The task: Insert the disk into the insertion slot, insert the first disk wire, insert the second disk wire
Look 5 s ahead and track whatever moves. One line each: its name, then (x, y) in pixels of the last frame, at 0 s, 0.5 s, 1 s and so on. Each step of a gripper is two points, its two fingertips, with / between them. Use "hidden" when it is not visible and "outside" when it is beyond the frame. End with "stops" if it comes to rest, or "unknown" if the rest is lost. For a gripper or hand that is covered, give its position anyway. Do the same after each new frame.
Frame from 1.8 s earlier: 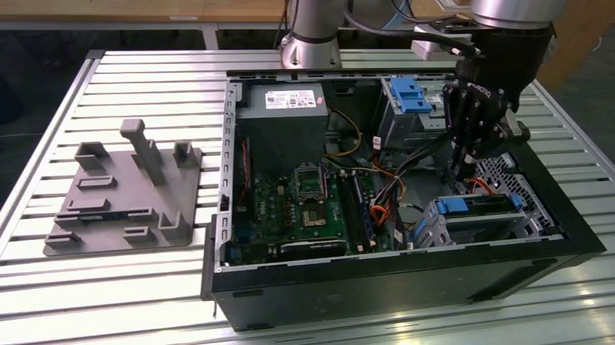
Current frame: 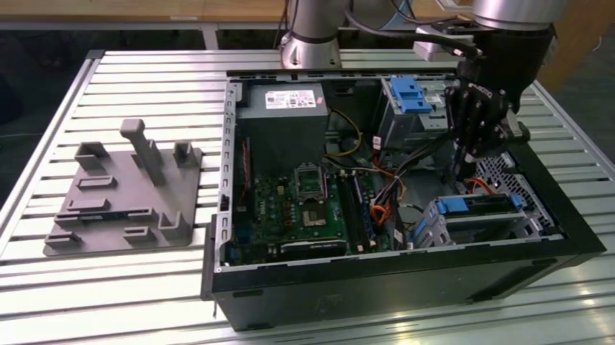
black disk power cable: (429, 149) (431, 147) (434, 145) (435, 145) (436, 144) (438, 143) (439, 142) (441, 141) stops
gripper: (459, 172)/(461, 174) (470, 171)/(472, 173) (467, 165)/(468, 167) (466, 165)/(468, 167) (467, 170)/(468, 172) (468, 174)/(470, 176) (471, 177)/(473, 179) (472, 179)/(474, 181) (472, 182)/(474, 185) (474, 184)/(476, 187) (479, 189)/(480, 192)

